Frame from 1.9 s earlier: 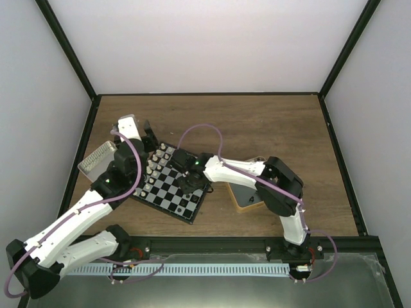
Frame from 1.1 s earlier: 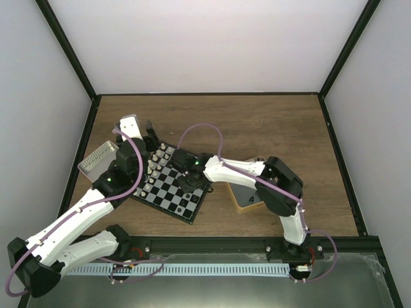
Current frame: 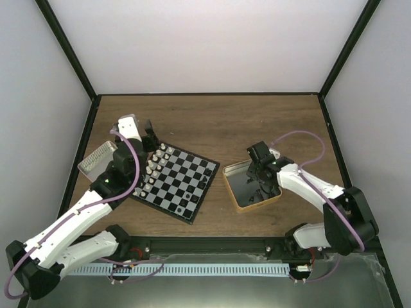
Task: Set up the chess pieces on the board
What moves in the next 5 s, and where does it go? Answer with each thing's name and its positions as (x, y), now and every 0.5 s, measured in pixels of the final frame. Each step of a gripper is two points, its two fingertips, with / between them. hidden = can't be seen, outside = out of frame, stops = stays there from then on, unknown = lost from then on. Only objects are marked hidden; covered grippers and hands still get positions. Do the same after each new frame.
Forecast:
black chess pawn: (249, 181) (249, 181) (249, 181) (248, 180) (240, 170) (225, 156) (215, 156) (209, 154) stops
robot's left gripper: (130, 126)/(150, 121) (131, 126)/(151, 122) (137, 126)/(157, 123) (145, 128)/(165, 126) (163, 132)/(183, 134) (201, 152)/(212, 155) (208, 155)/(216, 156) (206, 159)/(212, 159) (205, 157)/(211, 157) (206, 155)/(210, 156) (207, 154)/(208, 154)
robot's right gripper: (254, 171)/(262, 175) (251, 174)/(257, 178) (250, 173)/(254, 175) (249, 174)/(252, 176) (245, 160)/(248, 162) (225, 151)/(226, 154) (215, 154)/(216, 157) (210, 149)/(211, 152) (208, 148)/(209, 151) stops

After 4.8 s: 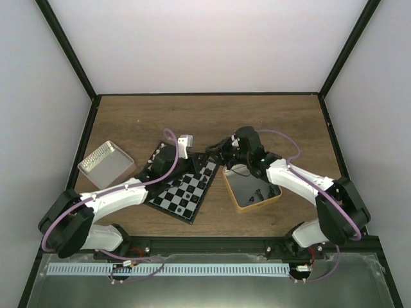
black chess pawn: (207, 153) (207, 152) (208, 153) (209, 156) (200, 152) (184, 141) (167, 133) (149, 128) (144, 127) (145, 127) (151, 129)
robot's left gripper: (206, 155)/(209, 155) (206, 154)/(208, 154) (204, 152)/(205, 153) (206, 160)/(206, 161) (207, 161)/(207, 163) (203, 152)/(204, 154) (160, 133)/(162, 133) (144, 130)/(146, 130) (145, 131)/(147, 131) (146, 131)/(148, 131) (148, 132)/(150, 132)
robot's right gripper: (207, 150)/(208, 152) (202, 143)/(207, 154) (210, 142)/(216, 147) (214, 156)/(214, 154) (214, 156)/(214, 155) (213, 149)/(213, 148) (199, 152)/(200, 152) (190, 175)/(191, 174) (193, 179)/(194, 179) (193, 181)/(195, 180) (190, 176)/(195, 174)

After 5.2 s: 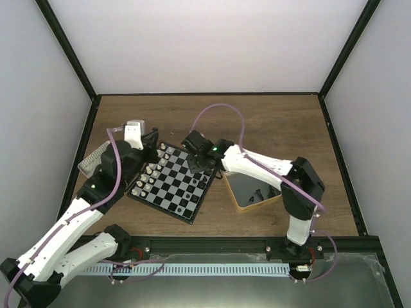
black chess pawn: (155, 130) hidden hidden hidden hidden hidden hidden hidden (184, 203) stops
robot's left gripper: (156, 134)/(158, 134) (177, 179)/(179, 180) (185, 201)/(187, 201) (186, 211)/(188, 211) (186, 212)/(190, 214) (184, 210)/(192, 214) (186, 210)/(190, 212) (184, 210)/(189, 213) (191, 188)/(200, 193) (187, 149)/(200, 156) (184, 147)/(198, 154)
robot's right gripper: (194, 164)/(200, 162) (227, 152)/(235, 153) (233, 156)/(241, 158) (235, 156)/(243, 158) (235, 156)/(243, 158) (235, 156)/(243, 158) (236, 157)/(244, 160) (236, 157)/(244, 159) (241, 156)/(248, 159) (255, 169)/(264, 172) (256, 190)/(265, 191)

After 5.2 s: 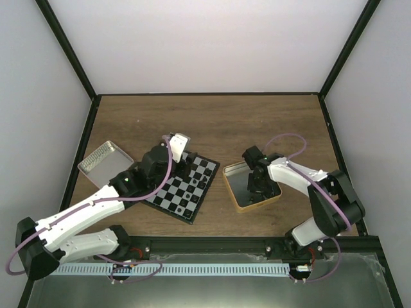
robot's right gripper: (256, 190)/(264, 191) (258, 186)/(261, 186) (256, 184)/(266, 186) (258, 189)/(265, 190) (252, 182)/(255, 183) (251, 179)/(263, 182) (258, 187)/(269, 189) (256, 179)/(265, 181) (250, 176)/(263, 178) (255, 177)/(265, 182) (254, 184)/(259, 186)

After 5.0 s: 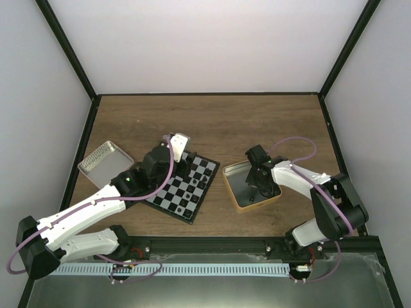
robot's left gripper: (182, 146)/(196, 154) (182, 146)/(197, 154) (180, 139)/(197, 146) (199, 128)/(210, 132) (215, 143)/(219, 144) (219, 151)/(220, 151) (214, 151)/(215, 151) (195, 164)/(196, 165) (199, 179)/(201, 179) (200, 185)/(202, 185) (199, 186)/(201, 187)
robot's right gripper: (254, 184)/(259, 186) (255, 182)/(259, 184) (249, 160)/(253, 161) (230, 151)/(233, 149) (218, 157)/(219, 154) (216, 161)/(216, 158) (214, 164)/(216, 154) (225, 151)/(236, 145) (228, 147)/(239, 143) stops

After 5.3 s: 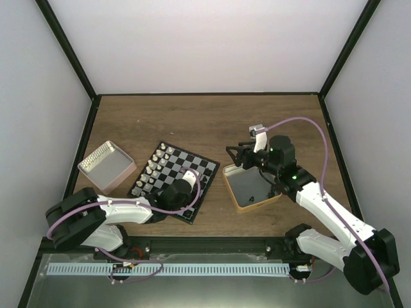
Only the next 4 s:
robot's left gripper: (199, 186)/(202, 187) (196, 182)/(203, 186) (181, 149)/(195, 153) (160, 133)/(179, 138) (157, 135)/(176, 140) (157, 135)/(177, 140) (159, 136)/(179, 141) stops
robot's right gripper: (227, 148)/(239, 144) (227, 148)/(239, 145) (242, 152)/(255, 154) (249, 168)/(258, 174) (252, 168)/(259, 173) (257, 163)/(262, 166) (261, 165)/(265, 167) (265, 166)/(265, 166) (260, 162)/(267, 166)

